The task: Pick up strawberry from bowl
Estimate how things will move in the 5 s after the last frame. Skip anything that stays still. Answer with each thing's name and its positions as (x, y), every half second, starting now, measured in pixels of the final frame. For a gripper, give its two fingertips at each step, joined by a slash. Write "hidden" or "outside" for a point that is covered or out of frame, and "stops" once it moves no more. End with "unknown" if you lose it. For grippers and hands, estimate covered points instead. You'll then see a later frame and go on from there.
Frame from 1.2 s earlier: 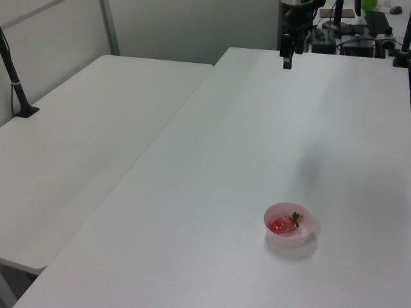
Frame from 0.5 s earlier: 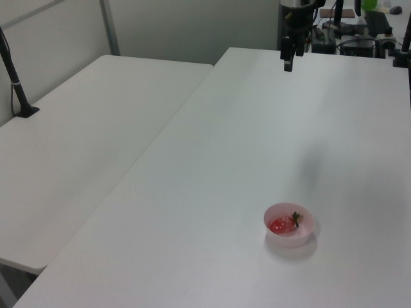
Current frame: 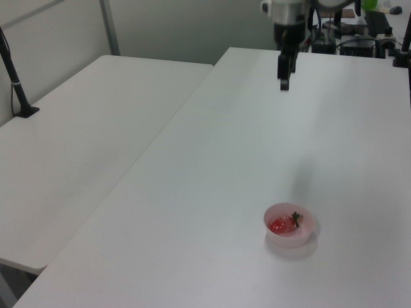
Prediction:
red strawberry: (284, 224) (284, 224) (284, 224) (284, 224) (285, 225) (285, 227) (282, 222) (277, 187) (293, 134) (310, 142) (324, 150)
gripper: (291, 76)/(285, 92) (274, 131)/(276, 152) (269, 190)/(277, 214) (272, 201)/(284, 223) (283, 216)/(296, 236) (289, 223)/(299, 236) (287, 222)/(295, 233) (282, 184)/(288, 194) (303, 128)/(305, 136) (319, 142)/(320, 149) (319, 135)/(320, 151)

